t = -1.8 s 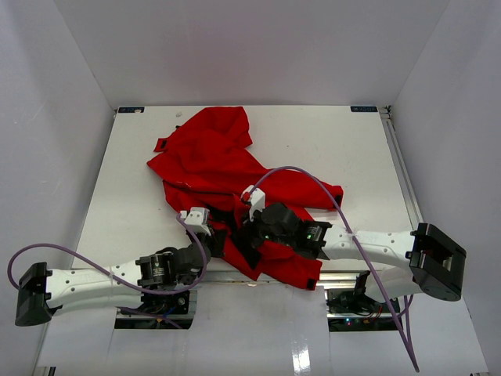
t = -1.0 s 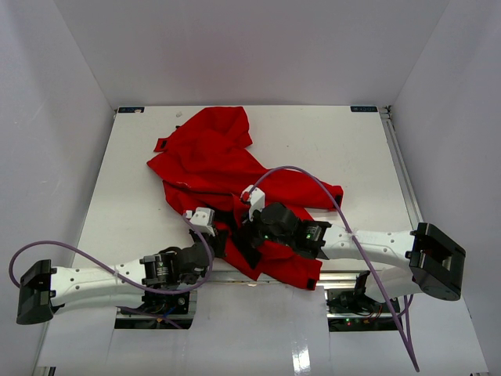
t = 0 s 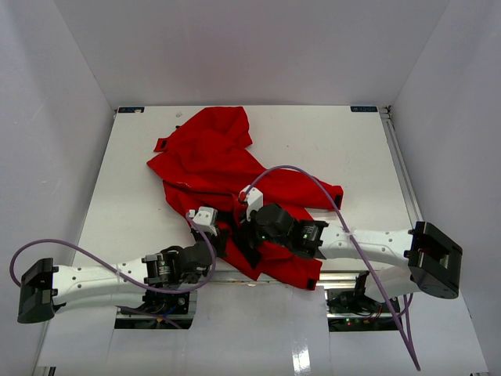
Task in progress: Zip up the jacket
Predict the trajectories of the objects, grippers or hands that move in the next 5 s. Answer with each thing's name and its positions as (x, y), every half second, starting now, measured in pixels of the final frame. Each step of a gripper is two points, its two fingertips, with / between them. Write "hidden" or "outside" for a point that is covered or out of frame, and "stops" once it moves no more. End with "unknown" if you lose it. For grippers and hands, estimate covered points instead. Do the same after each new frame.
robot's left gripper: (227, 229)/(227, 229) (227, 229)/(227, 229) (226, 228)/(226, 228) (230, 232)/(230, 232) (236, 236)/(236, 236) (239, 239)/(239, 239) (242, 239)/(242, 239) stops

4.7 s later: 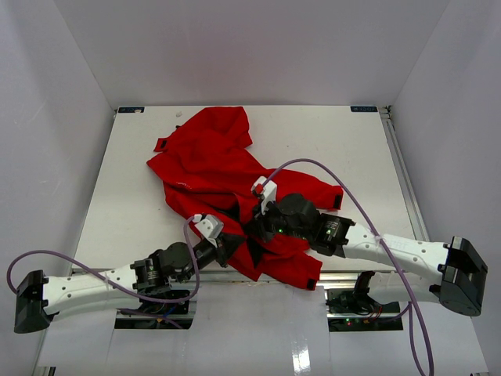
robot's left gripper: (245, 239)/(245, 239) (239, 240)/(242, 243) (232, 242)/(241, 248) (228, 240)/(237, 242) (233, 238)/(236, 238) (235, 240)/(235, 240) (234, 243)/(234, 243) (236, 248)/(236, 248) (224, 244)/(224, 244) (225, 250)/(225, 250) (228, 256)/(228, 256)
robot's right gripper: (243, 225)/(243, 225) (241, 225)/(241, 225) (239, 226)/(239, 226) (237, 229)/(237, 229) (236, 230)/(236, 230) (236, 232)/(236, 232) (234, 233)/(234, 233) (235, 237)/(235, 237) (229, 238)/(233, 230) (242, 244)/(247, 226) (248, 264)/(250, 250)

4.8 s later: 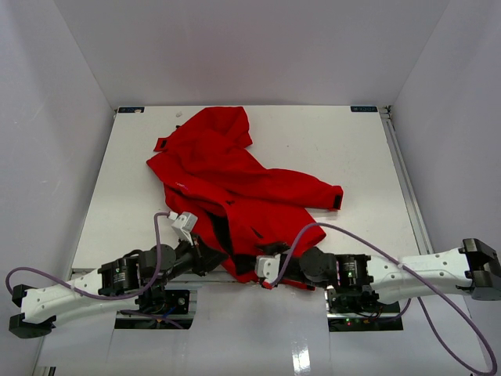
robot's right gripper: (251, 263)/(253, 246) (242, 258)/(244, 247) (234, 266)/(235, 256) (233, 265)/(235, 255) (233, 266)/(233, 258) (235, 264)/(234, 258) (234, 263)/(233, 258) (230, 263)/(229, 258) (228, 264)/(228, 259) (232, 259)/(232, 257) (238, 252)/(240, 247)

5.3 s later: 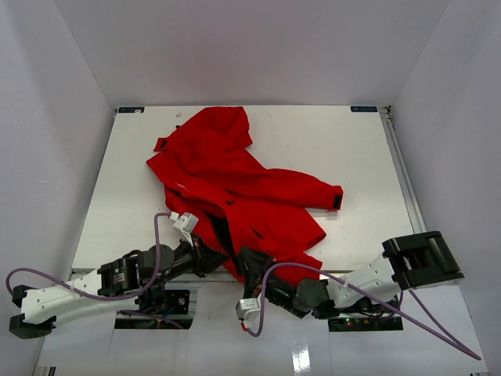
red jacket: (241, 198) (241, 198) (241, 198) (241, 198) (241, 198) (241, 198) (241, 198) (241, 198) (240, 197) (245, 198) (260, 197)
robot's left gripper: (228, 256)/(228, 256) (228, 256)/(228, 256) (228, 256)/(228, 256) (228, 256)/(228, 256) (229, 256)/(229, 256) (229, 257)/(229, 257) (228, 253)/(228, 253) (230, 252)/(230, 252) (230, 249)/(230, 249) (237, 250)/(237, 250) (241, 247)/(241, 247)
robot's right gripper: (236, 254)/(238, 248) (232, 257)/(234, 251) (231, 260)/(232, 255) (232, 258)/(232, 256) (232, 257)/(233, 255) (232, 256)/(232, 256) (228, 248)/(228, 248) (220, 233)/(220, 233) (210, 205)/(210, 205) (221, 151)/(221, 151) (241, 104)/(241, 104)

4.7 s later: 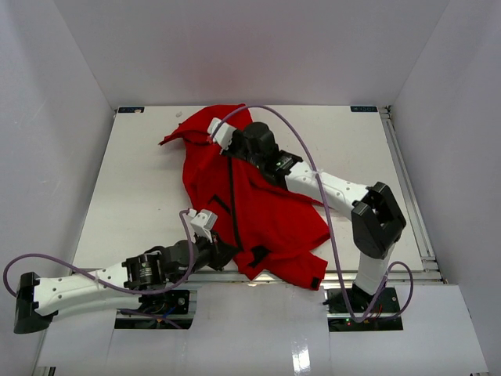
red jacket: (248, 198) (267, 197) (285, 195) (288, 194) (290, 193) (290, 192) (289, 191) (287, 191) (288, 190) (278, 187) (271, 185)
robot's left gripper: (239, 250)/(239, 250) (243, 245)/(243, 245) (249, 253)/(249, 253) (250, 252)/(250, 252) (258, 259)/(258, 259) (263, 258)/(271, 267) (238, 196)/(252, 199) (223, 175)/(234, 173) (239, 172)/(239, 172) (210, 169)/(212, 168) (197, 153)/(218, 149)
robot's right gripper: (227, 137)/(227, 137) (244, 94)/(244, 94) (251, 74)/(251, 74) (264, 52)/(264, 52) (272, 68)/(272, 68) (278, 77)/(289, 71) (299, 75)/(313, 71) (295, 148)/(312, 146) (306, 152)/(306, 152) (320, 139)/(320, 139) (306, 132)/(327, 132)

